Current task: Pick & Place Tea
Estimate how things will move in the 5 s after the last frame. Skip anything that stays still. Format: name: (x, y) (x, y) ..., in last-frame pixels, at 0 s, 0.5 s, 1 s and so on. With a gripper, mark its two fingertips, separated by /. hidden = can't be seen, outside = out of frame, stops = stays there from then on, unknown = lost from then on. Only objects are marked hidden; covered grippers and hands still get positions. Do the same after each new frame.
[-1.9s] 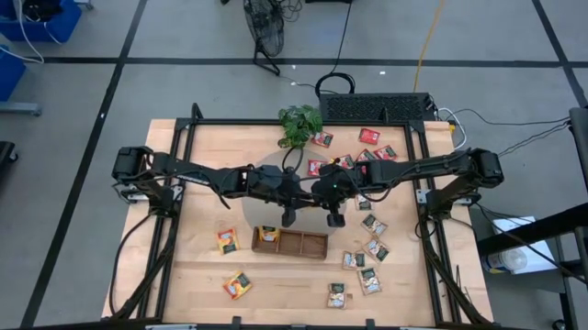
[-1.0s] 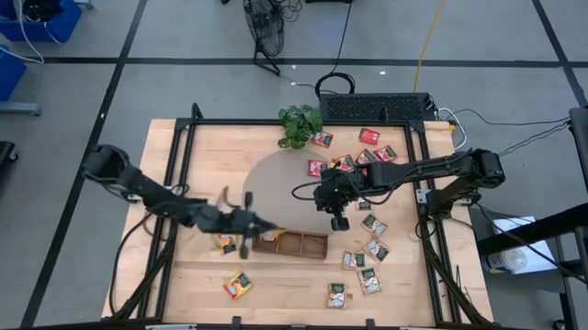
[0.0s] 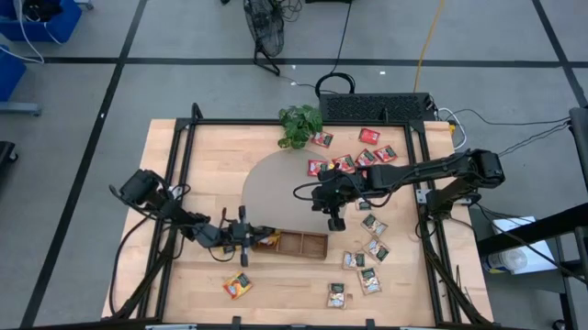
robot's left gripper: (272, 234)/(272, 235) (271, 232)/(272, 237) (269, 219)/(270, 230) (268, 236)/(268, 236) (274, 246)/(274, 246) (269, 248)/(269, 248) (268, 248)/(268, 248) (272, 240)/(272, 241) (278, 237)/(278, 238) (267, 240)/(267, 241) (268, 240)/(268, 240)
robot's right gripper: (311, 209)/(311, 209) (310, 209)/(310, 209) (314, 210)/(314, 210) (323, 211)/(323, 211) (333, 204)/(333, 204) stops

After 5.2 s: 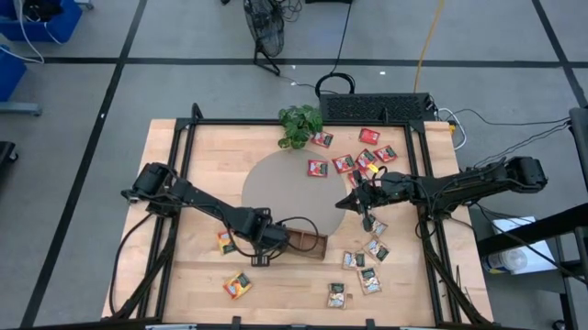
yellow tea packet: (227, 241) (227, 241) (227, 241) (227, 241) (227, 241) hidden hidden hidden hidden hidden (280, 172)
wooden three-compartment box: (289, 242) (290, 235) (290, 232) stops
robot's left gripper: (269, 240)/(269, 240) (271, 230)/(271, 230) (270, 225)/(270, 225) (271, 222)/(271, 222) (268, 217)/(268, 218) (233, 219)/(236, 223) (226, 232)/(231, 243) (224, 231)/(228, 238) (229, 231)/(229, 232) (265, 187)/(265, 188) (286, 167)/(286, 168)
robot's right gripper: (334, 205)/(334, 205) (334, 205)/(334, 205) (334, 205)/(334, 205) (334, 205)/(334, 205) (334, 205)/(334, 205) (334, 205)/(334, 205) (335, 206)/(335, 206) (335, 207)/(335, 207) (335, 207)/(335, 207) (323, 204)/(323, 204) (305, 191)/(307, 180)

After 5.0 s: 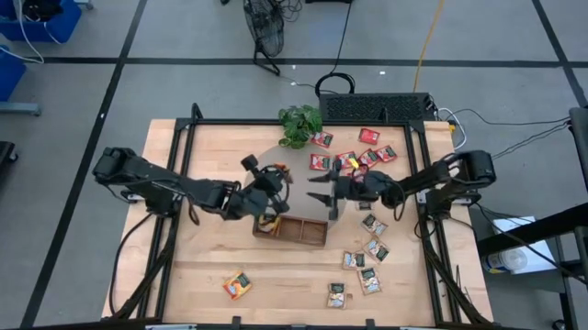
yellow tea packet: (280, 172) (288, 175) (288, 175) (288, 174) (290, 176) (301, 189) (301, 189) (300, 190) (299, 190) (303, 186) (309, 199)
robot's left gripper: (286, 167)/(286, 168) (291, 169)/(292, 170) (291, 168)/(291, 169) (290, 168)/(291, 169) (287, 164)/(290, 168) (285, 167)/(285, 167) (286, 167)/(286, 167) (284, 163)/(285, 165) (283, 164)/(285, 166) (288, 171)/(290, 173) (298, 199)/(298, 202)
robot's right gripper: (305, 191)/(307, 180) (293, 192)/(293, 178) (290, 184)/(292, 170) (292, 172)/(294, 165) (300, 184)/(300, 184) (308, 186)/(308, 185) (308, 192)/(308, 179) (302, 198)/(300, 187) (303, 193)/(302, 193) (303, 186)/(303, 186) (314, 205)/(314, 205)

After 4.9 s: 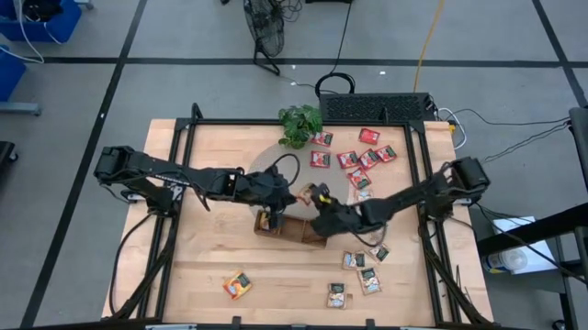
yellow tea packet: (307, 193) (316, 216) (314, 218) (312, 218) (311, 219) (308, 217) (288, 211) (271, 216) (271, 220) stops
robot's left gripper: (298, 197)/(298, 199) (306, 204)/(306, 206) (310, 203)/(315, 210) (313, 208)/(316, 213) (315, 211)/(317, 215) (316, 208)/(317, 208) (292, 213)/(292, 213) (266, 211)/(266, 211) (266, 217)/(266, 217) (271, 222)/(271, 222) (272, 216)/(272, 222)
robot's right gripper: (311, 198)/(311, 198) (319, 217)/(319, 217) (317, 218)/(317, 218) (316, 218)/(316, 218) (315, 218)/(315, 218) (315, 218)/(315, 218) (329, 207)/(330, 204) (338, 199)/(339, 196) stops

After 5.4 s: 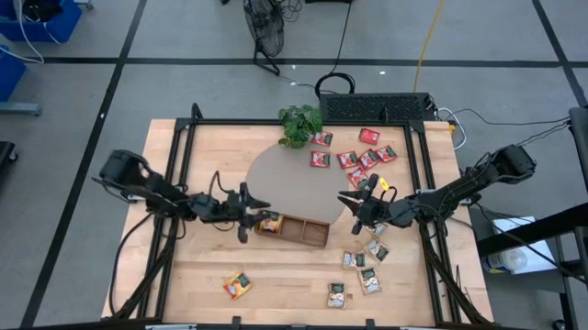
robot's left gripper: (272, 206)/(272, 216) (271, 224)/(271, 224) (272, 230)/(272, 230) (271, 229)/(271, 229) (270, 230)/(270, 230) (269, 219)/(269, 219) (267, 216)/(267, 217) (271, 222)/(271, 223) (250, 256)/(252, 261) (246, 287)/(255, 298) (235, 287)/(243, 296)

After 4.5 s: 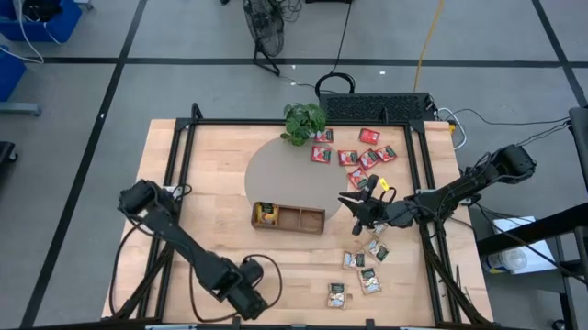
robot's left gripper: (245, 289)/(254, 300) (235, 286)/(243, 295) (231, 287)/(239, 296) (233, 289)/(240, 298) (237, 293)/(238, 293) (264, 259)/(264, 259) (273, 220)/(273, 220) (273, 220)/(273, 220) (272, 218)/(272, 218) (270, 217)/(273, 218) (271, 220)/(278, 225)

